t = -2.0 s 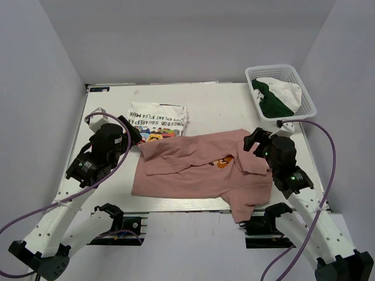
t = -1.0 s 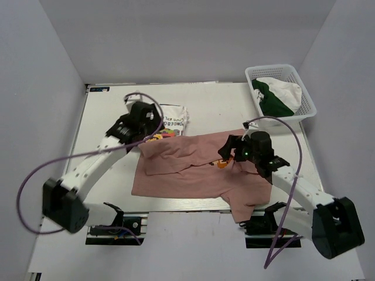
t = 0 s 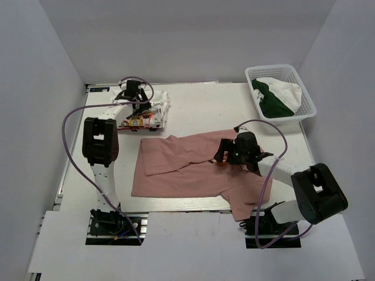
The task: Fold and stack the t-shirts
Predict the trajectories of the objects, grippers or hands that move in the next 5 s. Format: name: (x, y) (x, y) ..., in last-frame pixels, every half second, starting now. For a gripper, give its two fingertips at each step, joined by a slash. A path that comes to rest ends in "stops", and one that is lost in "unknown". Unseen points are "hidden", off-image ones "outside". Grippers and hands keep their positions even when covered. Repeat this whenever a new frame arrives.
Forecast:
stack of folded shirts with white printed top: (141, 110) (120, 102) (112, 99) stops
robot's left gripper: (130, 115)/(145, 108) (107, 105)/(124, 101) (105, 104)/(123, 99) (135, 160)/(152, 151) (144, 179)/(156, 172) (143, 178)/(153, 173) (151, 172)/(151, 172) (151, 162)/(151, 162) (150, 158)/(150, 158) stops
robot's right gripper: (215, 156)/(230, 158) (214, 156)/(229, 157) (216, 156)/(232, 156) (225, 148)/(241, 151) (228, 148)/(244, 152) (229, 149)/(246, 154) (231, 149)/(247, 154) (243, 158)/(260, 165) (237, 167)/(254, 174) (241, 160)/(251, 165) (244, 163)/(246, 164)

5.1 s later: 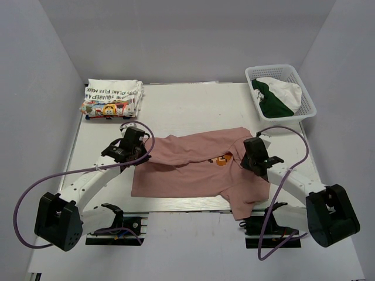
pink t-shirt with pixel game print: (206, 168) (206, 167) (202, 154) (211, 145) (191, 149) (197, 162) (197, 160) (197, 160) (195, 152) (196, 147) (196, 147)
robot's left gripper: (147, 157)/(147, 157) (143, 144)/(143, 144) (118, 115)/(118, 115) (64, 107)/(64, 107) (110, 83)/(110, 83) (120, 111)/(137, 103) (132, 114)/(150, 107) (138, 133)/(154, 127) (140, 116)/(155, 110) (140, 116)/(156, 111) (127, 154)/(144, 143)
robot's right gripper: (245, 161)/(246, 162) (252, 149)/(253, 149) (274, 104)/(275, 104) (344, 91)/(345, 91) (257, 58)/(257, 58) (211, 101)/(228, 97) (220, 115)/(237, 113) (225, 130)/(242, 130) (229, 132)/(246, 133) (228, 129)/(245, 129) (227, 153)/(245, 153)

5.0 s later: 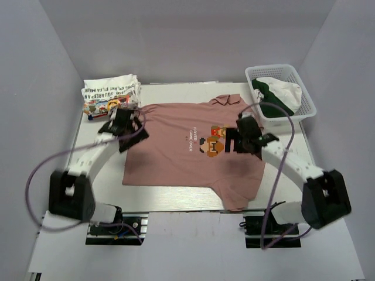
pink t-shirt with pixel game print: (196, 147) (196, 147) (196, 147) (196, 146) (195, 141) (195, 133) (195, 131) (195, 131) (195, 131) (194, 131) (194, 137)
robot's left gripper: (128, 148)/(145, 138) (121, 189)/(133, 174) (130, 179)/(130, 179) (128, 179)/(128, 179) (128, 164)/(128, 164) (128, 141)/(128, 141) (124, 141)/(135, 127) (132, 150)/(146, 137) (133, 149)/(147, 138) (132, 150)/(146, 138) (131, 153)/(145, 141)
robot's right gripper: (227, 148)/(245, 148) (226, 190)/(243, 188) (225, 206)/(242, 204) (237, 201)/(237, 201) (236, 172)/(236, 172) (232, 140)/(232, 140) (225, 135)/(243, 133) (214, 146)/(230, 145) (212, 117)/(228, 119) (219, 110)/(236, 111) (224, 144)/(241, 147)

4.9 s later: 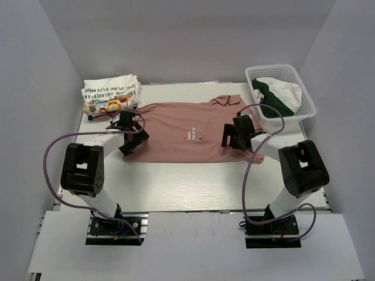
pink t-shirt with pixel game print: (194, 131) (194, 155) (194, 160) (194, 160) (194, 160) (194, 160) (194, 164) (194, 171) (194, 173) (194, 173) (192, 167)
robot's left gripper: (131, 152)/(146, 140) (126, 178)/(140, 164) (122, 151)/(137, 137) (124, 131)/(138, 121) (130, 127)/(137, 122) (133, 125)/(133, 125) (129, 130)/(129, 130) (123, 151)/(123, 151) (115, 175)/(128, 162) (126, 165)/(141, 151) (125, 172)/(139, 159)
robot's right gripper: (224, 142)/(241, 144) (229, 166)/(244, 172) (231, 145)/(249, 149) (224, 118)/(241, 122) (218, 120)/(235, 122) (228, 119)/(229, 119) (240, 128)/(240, 128) (245, 158)/(245, 158) (232, 178)/(251, 178) (229, 159)/(248, 162) (224, 144)/(241, 147)

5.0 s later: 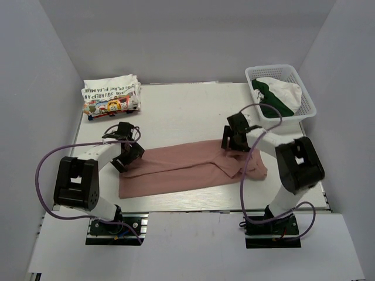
pink t-shirt with pixel game print: (192, 167) (181, 160) (180, 158) (181, 153) (187, 142) (191, 141) (192, 140) (192, 140) (192, 140) (193, 134) (192, 124)
robot's left gripper: (126, 171)/(140, 158) (125, 186)/(142, 174) (145, 176)/(165, 171) (158, 181)/(177, 181) (185, 175)/(204, 171) (186, 172)/(206, 171) (148, 186)/(168, 182) (161, 190)/(172, 188) (169, 190)/(170, 190) (174, 175)/(176, 174) (172, 139)/(173, 138)
robot's right gripper: (226, 147)/(243, 150) (205, 112)/(221, 113) (207, 130)/(224, 132) (201, 122)/(216, 124) (192, 97)/(204, 102) (196, 102)/(210, 104) (211, 156)/(226, 157) (209, 190)/(224, 191) (212, 197)/(212, 197) (209, 175)/(209, 175) (211, 141)/(211, 141)

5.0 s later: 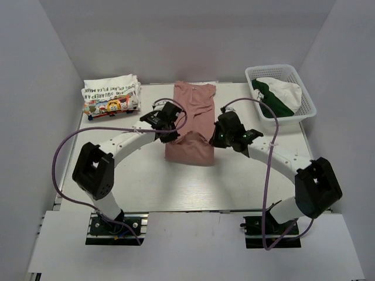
pink t-shirt with pixel game print: (192, 124) (192, 120) (192, 119) (191, 118) (191, 117) (190, 114) (190, 114) (190, 114) (190, 114) (193, 134) (193, 132)
robot's left gripper: (172, 139)/(173, 138) (174, 119)/(175, 118) (161, 118)/(178, 113) (151, 143)/(169, 137) (145, 154)/(163, 147) (145, 157)/(163, 151) (154, 145)/(169, 140) (155, 142)/(166, 138) (167, 138)/(167, 138) (170, 163)/(170, 163) (173, 138)/(173, 138)
robot's right gripper: (211, 141)/(211, 141) (213, 124)/(213, 124) (204, 117)/(219, 119) (195, 127)/(209, 125) (177, 130)/(190, 127) (176, 101)/(191, 100) (202, 141)/(218, 141) (202, 147)/(217, 149) (204, 146)/(204, 146) (212, 163)/(212, 163) (216, 149)/(216, 149)

